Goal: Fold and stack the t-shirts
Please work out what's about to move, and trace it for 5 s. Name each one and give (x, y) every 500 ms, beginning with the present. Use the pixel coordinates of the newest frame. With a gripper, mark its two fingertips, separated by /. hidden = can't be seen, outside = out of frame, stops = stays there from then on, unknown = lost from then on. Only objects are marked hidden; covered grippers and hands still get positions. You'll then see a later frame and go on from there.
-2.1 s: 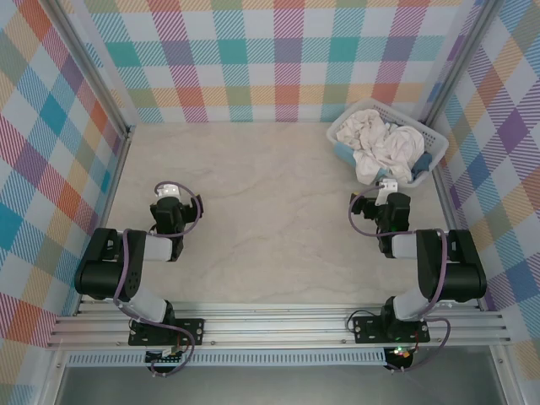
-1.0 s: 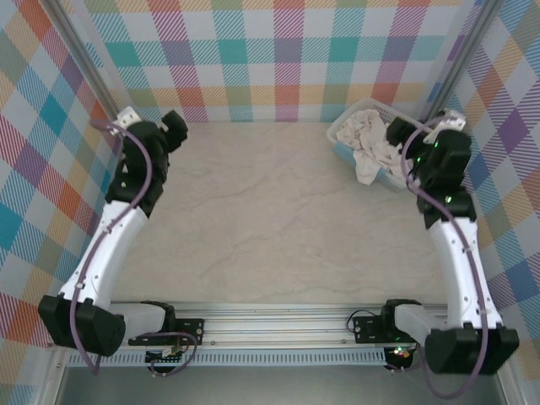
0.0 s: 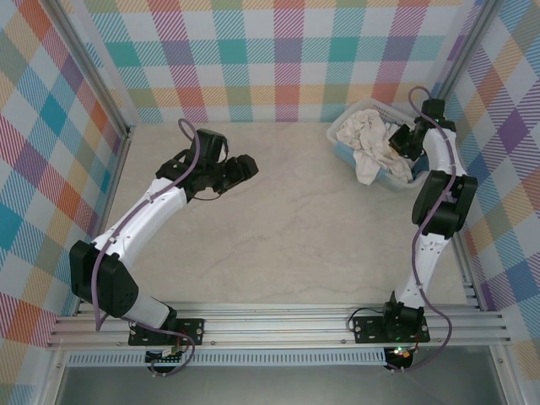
white t-shirt: (380, 145) (375, 132) (338, 128) (272, 186) (266, 189) (261, 192) (260, 191) (265, 181) (249, 197) (233, 212) (223, 222)
robot's left gripper: (236, 180)/(253, 170) (234, 176)/(252, 166) (208, 169)/(230, 158) (169, 195)/(190, 182) (211, 205)/(229, 197) (223, 195)/(240, 189) (225, 192)/(242, 186) (229, 173)/(248, 167) (217, 150)/(240, 139) (157, 173)/(181, 159) (225, 210)/(246, 212)
robot's right gripper: (393, 148)/(393, 148) (405, 78)/(405, 78) (299, 72)/(299, 72) (202, 197)/(210, 199) (314, 164)/(327, 172) (321, 186)/(336, 190) (328, 186)/(328, 186) (335, 83)/(335, 84) (261, 79)/(261, 79) (173, 233)/(180, 232) (295, 190)/(305, 195)

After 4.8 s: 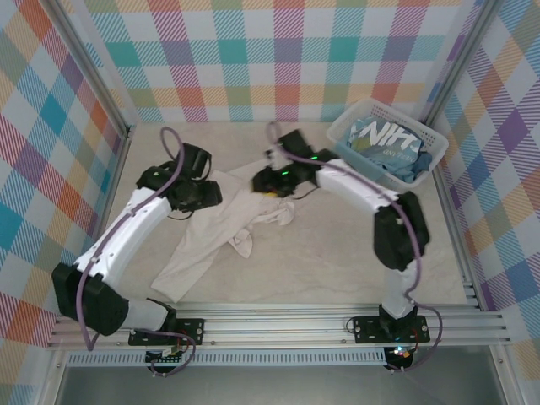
white t-shirt: (223, 222) (223, 222) (224, 221) (237, 208) (250, 194) (246, 198) (246, 200) (246, 200) (248, 192) (250, 204) (255, 213)
robot's left gripper: (197, 202)/(215, 197) (243, 206)/(263, 216) (247, 203)/(247, 203) (227, 158)/(227, 158) (171, 160)/(171, 159) (191, 186)/(209, 182) (234, 236)/(254, 237) (249, 243)/(249, 243) (186, 196)/(186, 196) (138, 197)/(138, 197) (145, 225)/(145, 225)
robot's right gripper: (250, 193)/(260, 195) (287, 207)/(297, 215) (291, 213)/(291, 213) (322, 191)/(322, 191) (344, 176)/(344, 176) (335, 184)/(346, 189) (313, 226)/(324, 233) (311, 222)/(319, 225) (322, 215)/(322, 216) (359, 218)/(359, 218) (329, 186)/(340, 190)

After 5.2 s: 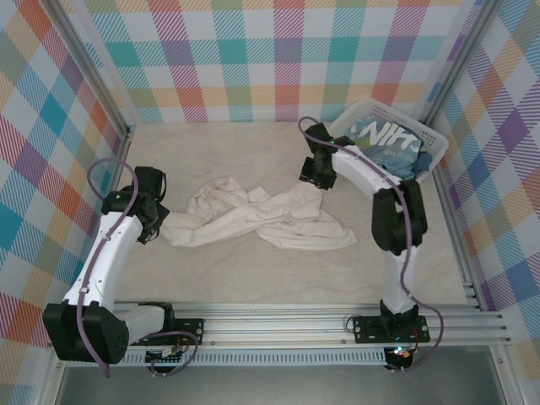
white t-shirt: (257, 216) (257, 216) (257, 214) (245, 204) (232, 194) (219, 159) (205, 87) (238, 163) (238, 200) (238, 200) (224, 210)
robot's left gripper: (147, 226)/(147, 226) (152, 225)/(152, 225) (153, 207)/(153, 207) (115, 124)/(115, 124) (55, 79)/(55, 79) (140, 70)/(140, 70) (89, 8)/(89, 8) (161, 212)/(162, 211) (166, 207)/(169, 197) (180, 195)/(181, 193) (164, 195)/(165, 194)
robot's right gripper: (307, 180)/(319, 184) (301, 178)/(312, 182) (312, 176)/(312, 176) (335, 99)/(335, 99) (366, 98)/(366, 98) (305, 105)/(305, 105) (330, 56)/(330, 56) (328, 183)/(331, 185) (317, 198)/(325, 203) (288, 198)/(295, 201) (275, 204)/(281, 207)

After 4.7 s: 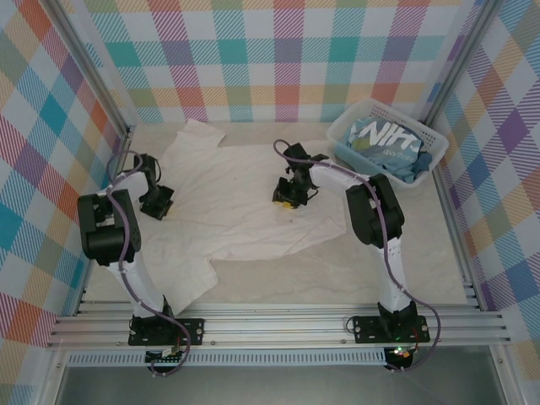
white t-shirt: (228, 207) (221, 213) (221, 213) (221, 215) (225, 209) (230, 193) (231, 189) (231, 189) (231, 189) (232, 190) (239, 193)
robot's left gripper: (168, 211)/(168, 210) (166, 173)/(167, 171) (174, 199)/(175, 198) (169, 197)/(170, 196) (182, 187)/(182, 187) (190, 155)/(194, 148) (194, 182)/(200, 174) (196, 214)/(201, 208) (195, 213)/(201, 209) (195, 214)/(200, 210) (183, 217)/(189, 213)
robot's right gripper: (277, 203)/(284, 205) (277, 200)/(284, 202) (278, 192)/(285, 194) (279, 195)/(287, 197) (282, 183)/(289, 185) (294, 160)/(302, 163) (327, 169)/(333, 174) (325, 197)/(331, 203) (323, 194)/(330, 202) (328, 201)/(328, 201) (340, 230)/(340, 230)

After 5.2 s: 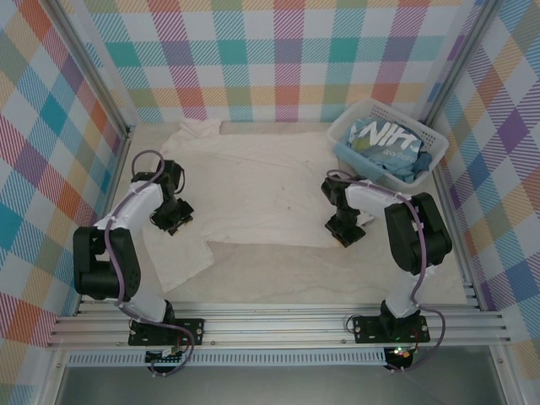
white t-shirt: (241, 194) (241, 194) (242, 194) (244, 193) (245, 193) (247, 193) (249, 194) (244, 187) (242, 185) stops
robot's left gripper: (177, 230)/(184, 225) (155, 268)/(163, 261) (166, 293)/(173, 285) (173, 286)/(173, 286) (156, 276)/(156, 276) (159, 275)/(159, 275) (170, 220)/(170, 220) (163, 186)/(163, 186) (156, 181)/(156, 181) (156, 176)/(156, 176) (159, 175)/(159, 175)
robot's right gripper: (343, 244)/(343, 244) (343, 241)/(343, 242) (347, 239)/(347, 239) (347, 239)/(347, 239) (348, 244)/(348, 244) (352, 250)/(352, 250) (350, 238)/(350, 238) (347, 213)/(347, 213) (343, 199)/(343, 199) (343, 196)/(343, 196) (342, 194)/(342, 194)

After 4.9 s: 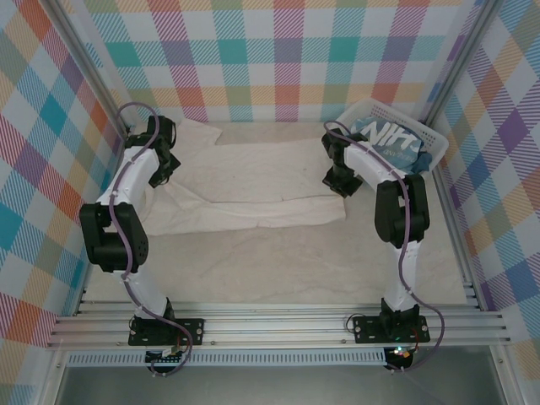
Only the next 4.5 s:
white t-shirt: (240, 182) (240, 182) (238, 181) (238, 181) (238, 181) (238, 181) (238, 181) (242, 189) (249, 203) (255, 217)
robot's left gripper: (158, 176)/(159, 176) (162, 177)/(162, 177) (147, 177)/(147, 177) (150, 178)/(150, 178) (156, 180)/(156, 180) (156, 180)/(163, 174) (161, 207)/(164, 205) (169, 217)/(170, 216) (176, 252)/(178, 251) (183, 251)/(192, 241)
robot's right gripper: (342, 194)/(342, 194) (341, 191)/(341, 191) (338, 187)/(338, 187) (338, 186)/(338, 186) (342, 182)/(342, 182) (335, 182)/(344, 187) (327, 190)/(333, 193) (325, 211)/(328, 213) (345, 250)/(351, 254) (323, 222)/(336, 229)

